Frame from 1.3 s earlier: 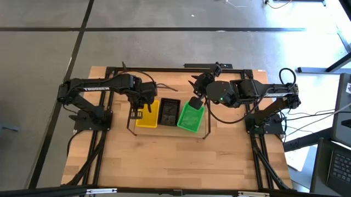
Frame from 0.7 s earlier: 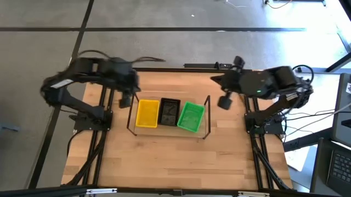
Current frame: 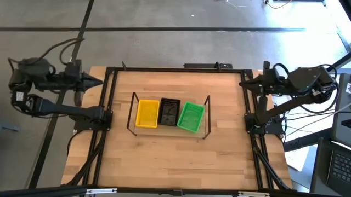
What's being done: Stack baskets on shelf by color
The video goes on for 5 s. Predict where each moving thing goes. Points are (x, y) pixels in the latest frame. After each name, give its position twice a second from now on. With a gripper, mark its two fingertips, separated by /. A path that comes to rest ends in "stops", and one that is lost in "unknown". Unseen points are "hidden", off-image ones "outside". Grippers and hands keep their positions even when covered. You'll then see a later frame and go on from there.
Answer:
robot's left gripper: (105, 82)/(105, 82) (101, 87)/(101, 87) (88, 87)/(88, 87) (86, 88)/(86, 88) (106, 92)/(106, 92) (120, 97)/(120, 97) (127, 100)/(127, 100) (135, 106)/(135, 106) (135, 113)/(135, 113) (137, 115)/(137, 115) (138, 116)/(138, 116)
robot's right gripper: (238, 85)/(238, 85) (244, 99)/(244, 99) (250, 103)/(250, 103) (248, 103)/(248, 103) (236, 110)/(236, 110) (229, 115)/(229, 115) (227, 118)/(227, 118) (228, 121)/(228, 121) stops

